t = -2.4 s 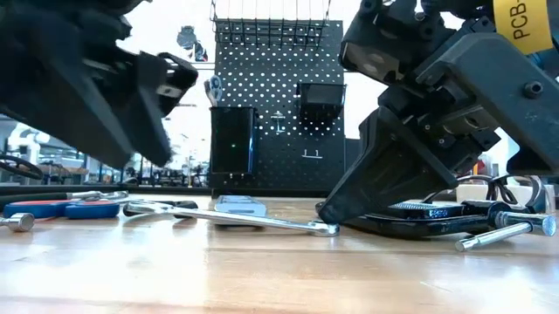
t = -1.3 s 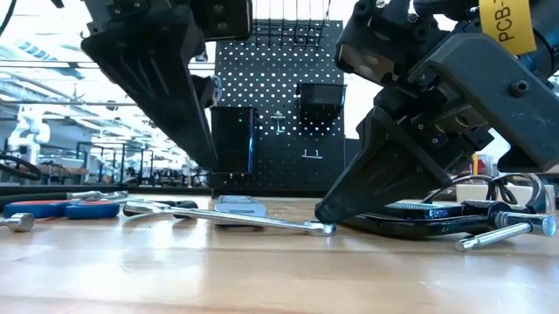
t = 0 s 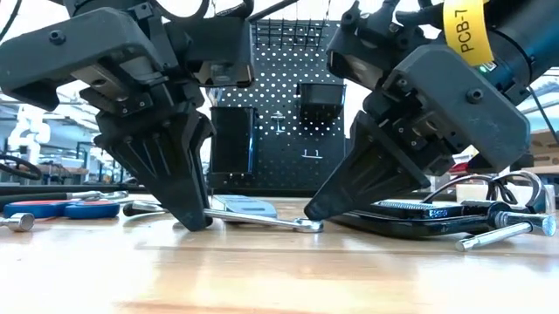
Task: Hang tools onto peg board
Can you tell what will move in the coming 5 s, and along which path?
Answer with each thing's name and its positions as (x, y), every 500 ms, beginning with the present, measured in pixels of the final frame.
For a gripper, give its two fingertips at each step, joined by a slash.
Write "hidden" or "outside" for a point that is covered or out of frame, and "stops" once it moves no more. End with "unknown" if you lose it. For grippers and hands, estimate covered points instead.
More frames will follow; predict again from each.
silver combination wrench: (228, 216) (238, 151) (213, 63) (188, 46) (200, 56) (211, 76) (216, 91) (218, 89) (218, 87) (225, 91) (247, 73)
robot's left gripper: (193, 234)/(192, 235) (201, 184)/(201, 184) (208, 46)/(208, 45) (172, 50)/(172, 49) (203, 57)/(204, 56) (214, 73)/(214, 73) (213, 97)/(213, 96) (221, 83)/(221, 82) (216, 91)/(216, 90) (217, 93)/(217, 90) (201, 60)/(194, 40)
robot's right gripper: (316, 225)/(316, 225) (321, 93)/(321, 94) (376, 19)/(375, 20) (391, 34)/(391, 34) (370, 51)/(370, 51) (325, 24)/(325, 25) (259, 15)/(256, 8) (242, 77)/(236, 64) (244, 90)/(238, 77) (246, 93)/(246, 93) (276, 97)/(276, 97)

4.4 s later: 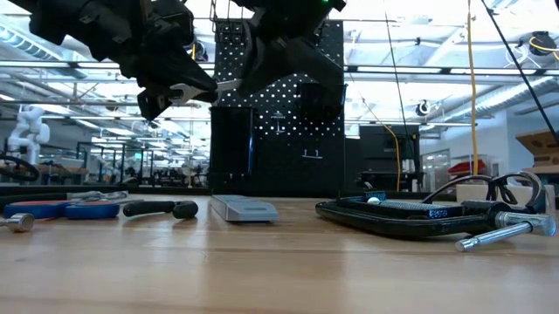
silver combination wrench: (218, 87) (246, 88) (252, 30) hidden (229, 3) (231, 5) (228, 19) (232, 44) (238, 70) (239, 93) (238, 142)
robot's left gripper: (216, 93)/(216, 91) (206, 79)/(203, 60) outside outside outside outside outside (234, 28)/(234, 28) (244, 57)/(244, 57) (242, 71)/(242, 71) (239, 67)/(247, 65)
robot's right gripper: (243, 92)/(243, 90) (269, 101)/(269, 101) (246, 19)/(246, 20) outside outside outside (256, 13)/(262, 22) (313, 37)/(316, 47) (322, 42)/(323, 53) stops

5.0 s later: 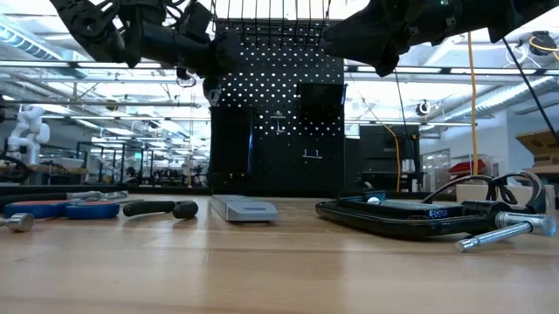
blue and red scissors: (66, 207) (66, 207) (66, 207) (66, 207) (67, 207) (68, 207) (68, 207) (59, 207) (56, 206) (71, 187) (104, 180)
robot's left gripper: (239, 67)/(247, 65) (230, 28)/(236, 23) (201, 45)/(201, 36) (157, 134)/(157, 126) (114, 179)/(119, 176) (113, 185)/(119, 181) (105, 204)/(112, 203) (119, 220)/(125, 221) (118, 222)/(121, 224) (140, 200)/(140, 200) (179, 130)/(179, 129)
robot's right gripper: (323, 38)/(324, 50) (323, 37)/(324, 51) (319, 11)/(316, 28) (276, 19)/(275, 38) (235, 71)/(238, 84) (234, 77)/(237, 89) (235, 79)/(238, 91) (235, 80)/(238, 91) (235, 80)/(238, 91) (236, 82)/(239, 93) (230, 68)/(229, 64)

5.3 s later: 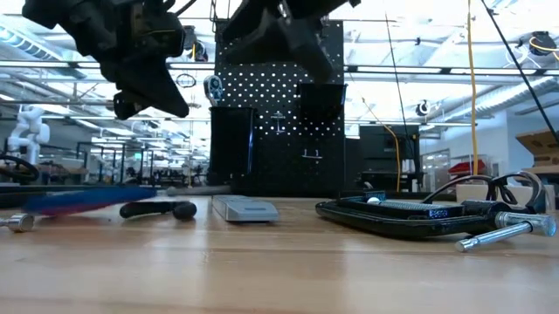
blue and red scissors: (118, 198) (114, 199) (114, 200) (120, 197) (119, 199) (115, 201) (115, 201) (118, 197) (131, 175) (140, 122) (143, 104)
robot's left gripper: (186, 115)/(187, 115) (154, 134)/(154, 132) (160, 183)/(160, 170) (168, 206)/(171, 199) (172, 209)/(173, 203) (165, 187)/(164, 179) (164, 206)/(162, 205) (165, 208)/(163, 207) (166, 178)/(166, 177) (184, 119)/(184, 117) (195, 101)/(195, 97)
robot's right gripper: (229, 61)/(225, 40) (223, 98)/(217, 91) (229, 104)/(224, 99) (230, 105)/(225, 101) (230, 107)/(226, 103) (231, 108)/(226, 103) (230, 108)/(227, 104) (232, 110)/(228, 105) (231, 110)/(227, 103) (231, 93)/(227, 76) (233, 104)/(229, 87)

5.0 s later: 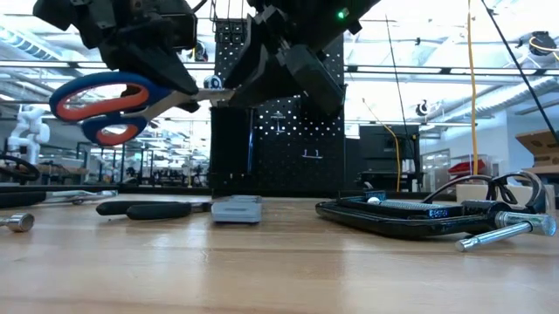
blue and red scissors: (143, 104) (150, 99) hidden hidden hidden hidden hidden hidden hidden (273, 0) (224, 17)
robot's left gripper: (195, 101)/(195, 97) (196, 99)/(196, 92) (202, 39)/(198, 23) outside outside outside outside outside outside outside outside
robot's right gripper: (233, 104)/(229, 87) (232, 100)/(232, 99) (263, 124)/(263, 124) (279, 51)/(279, 51) outside outside outside outside outside outside (317, 3)/(321, 13)

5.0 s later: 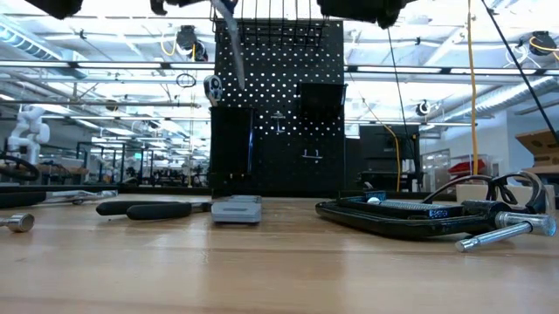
blue and red scissors: (224, 17) (200, 23) (181, 22) (191, 53) (214, 76) (218, 82) (236, 129) stops
robot's left gripper: outside (199, 1)/(200, 0) outside (184, 36)/(184, 35) (213, 58)/(213, 58) (219, 67)/(219, 66) (216, 84)/(222, 78) (199, 49)/(205, 42) (175, 78)/(178, 69) (163, 115)/(161, 104) (152, 161)/(149, 151)
robot's right gripper: (317, 3)/(321, 13) (319, 41)/(321, 47) (319, 55)/(322, 60) (319, 54)/(321, 59) (318, 53)/(321, 59) (318, 53)/(321, 58) (318, 53)/(321, 58) (318, 53)/(321, 59) (313, 38)/(315, 47) (309, 33)/(313, 45) (299, 65)/(303, 75)

